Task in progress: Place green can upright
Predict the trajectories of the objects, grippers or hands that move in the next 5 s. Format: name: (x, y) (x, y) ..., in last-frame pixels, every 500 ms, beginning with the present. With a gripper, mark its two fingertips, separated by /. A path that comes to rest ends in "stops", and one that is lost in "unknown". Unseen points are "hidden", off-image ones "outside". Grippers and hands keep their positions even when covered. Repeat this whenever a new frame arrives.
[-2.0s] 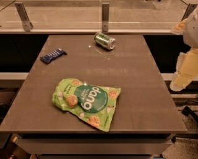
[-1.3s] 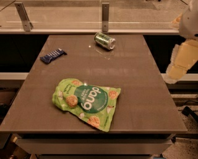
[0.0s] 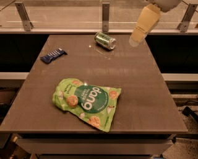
robot gripper: (133, 45)/(137, 42) (123, 41)/(128, 39) (118, 39)/(123, 36) (116, 36)/(120, 34) (113, 34)/(117, 32) (110, 35)/(113, 33) (106, 37)/(110, 34) (108, 38)/(112, 35) (110, 39)/(114, 36) (109, 40)/(114, 36) (105, 40)/(110, 36)

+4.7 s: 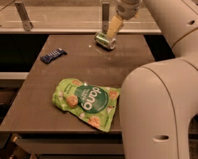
robot gripper: (108, 40)/(114, 36) (103, 40)/(108, 36) (100, 40)/(106, 36) (99, 41)/(105, 37) (97, 43)/(104, 37) (96, 44)/(105, 37) (95, 45)/(108, 35) (93, 45)/(113, 33) (92, 46)/(119, 32) (91, 47)/(119, 33) (90, 47)/(118, 34)

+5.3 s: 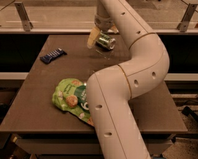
green can: (105, 41) (105, 41) (105, 41) (104, 42) (100, 43) (99, 43) (99, 43) (99, 43) (101, 41) (104, 38) (107, 35)
robot gripper: (89, 47)/(118, 35) (88, 48)/(116, 36) (87, 50)/(113, 38) (89, 49)/(111, 39) (93, 48)/(105, 40) (93, 48)/(103, 40) (93, 48)/(103, 40) (93, 48)/(103, 40) (95, 46)/(105, 38) (98, 43)/(108, 35) (101, 40)/(111, 33)

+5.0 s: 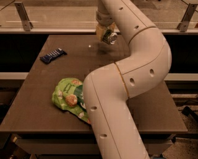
green can: (107, 35) (110, 29) (112, 23) (113, 22) (114, 20) (115, 24) (114, 28) (113, 27) (112, 26) (113, 27) (113, 28)
robot gripper: (101, 40)/(111, 33) (103, 34)/(114, 26) (106, 27)/(118, 20) (106, 26)/(117, 19) (105, 25)/(116, 18) (106, 28)/(116, 22) (106, 32)/(115, 26) (105, 31)/(113, 25) (104, 29)/(112, 24) (105, 30)/(113, 25) (105, 30)/(113, 25)

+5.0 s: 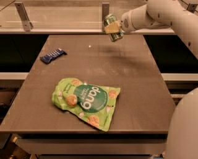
green can: (113, 28) (112, 29) (111, 30) (111, 33) (112, 35) (113, 36) (114, 36) (113, 36) (110, 34) stops
robot gripper: (105, 30)/(113, 25) (104, 31)/(111, 26) (104, 32)/(111, 28) (104, 34)/(111, 30) (105, 36)/(112, 32) (107, 37)/(113, 33) (107, 37)/(114, 33) (106, 37)/(113, 33) stops

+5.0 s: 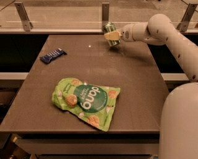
green can: (112, 34) (111, 34) (110, 31) (111, 31) (113, 31) (115, 32) (119, 35) (119, 35) (118, 35) (118, 36) (119, 37)
robot gripper: (105, 36)/(111, 32) (105, 35)/(111, 31) (103, 33)/(109, 29) (104, 32)/(111, 28) (106, 31)/(112, 28) (108, 32)/(115, 28) (113, 35)/(120, 31) (112, 35)/(119, 31) (111, 37)/(118, 32) (112, 38)/(119, 33) (113, 38)/(120, 34)

